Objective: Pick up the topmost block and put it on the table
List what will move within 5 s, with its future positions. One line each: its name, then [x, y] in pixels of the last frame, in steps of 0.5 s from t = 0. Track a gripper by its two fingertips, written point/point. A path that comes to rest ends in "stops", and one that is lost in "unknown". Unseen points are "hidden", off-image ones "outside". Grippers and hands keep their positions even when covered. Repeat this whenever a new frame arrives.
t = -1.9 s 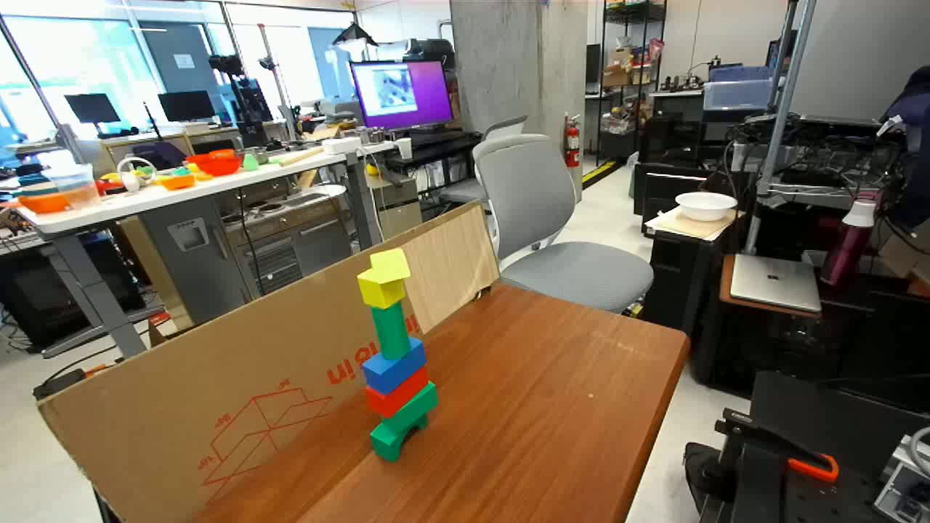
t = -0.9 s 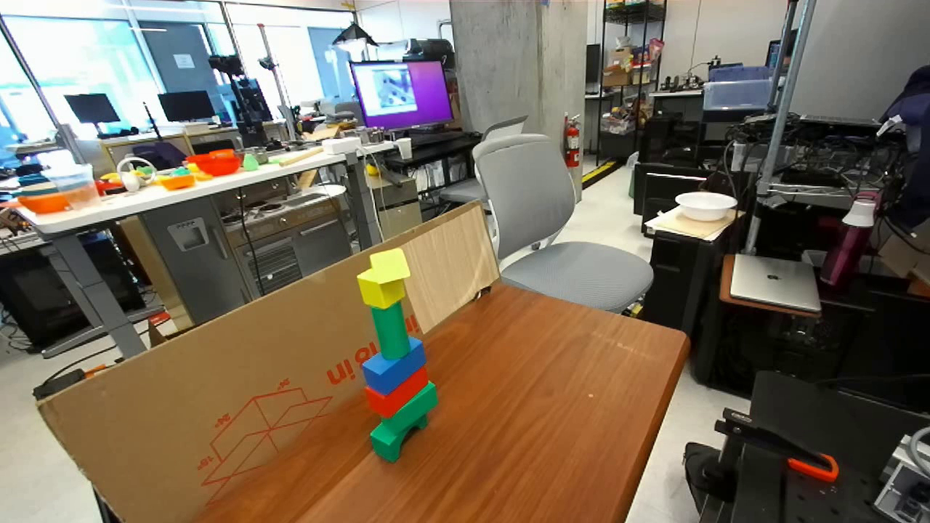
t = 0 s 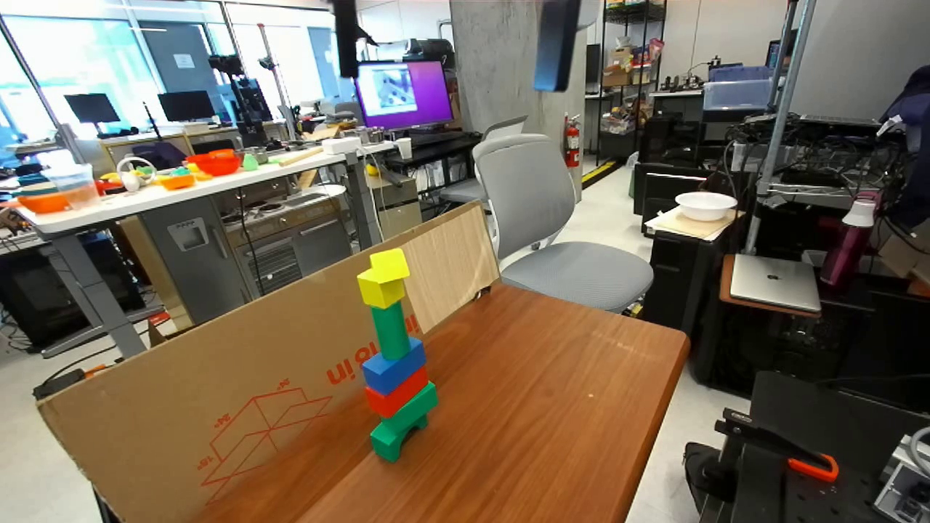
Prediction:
yellow wedge block: [387, 266] [387, 266] [387, 266] [387, 266] [387, 266] [387, 266] [387, 266] [387, 266] [387, 266] [386, 261] [361, 273]
black two-finger gripper: [349, 76]/[548, 89] [292, 112]/[457, 119] [289, 154]/[418, 154] [278, 198]/[395, 188] [295, 235]/[405, 218] [325, 244]/[430, 217] [338, 258]/[441, 223] [344, 276]/[443, 238] [359, 289]/[439, 254] [370, 286]/[421, 263] [350, 301]/[391, 280]

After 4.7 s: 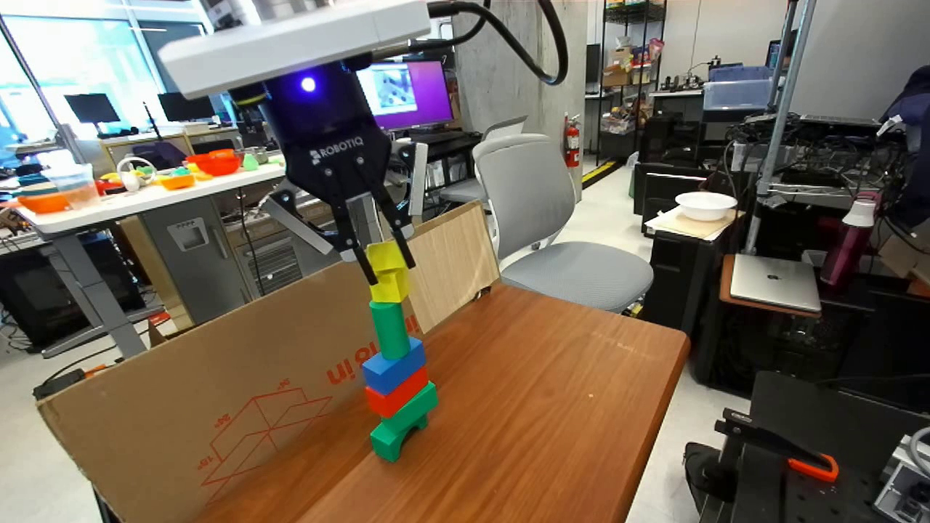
yellow wedge block: [385, 259] [340, 285] [295, 312] [312, 394] [333, 458] [348, 488] [361, 508] [373, 522] hidden hidden hidden
black two-finger gripper: [373, 282]/[411, 266] [330, 318]/[372, 293] [286, 354]/[334, 320] [309, 437]/[351, 397] [336, 498]/[370, 457] [352, 516]/[384, 487] [364, 520]/[396, 508] [371, 522]/[403, 522] [339, 522]/[374, 522] [293, 522]/[342, 522] [240, 522]/[344, 520]

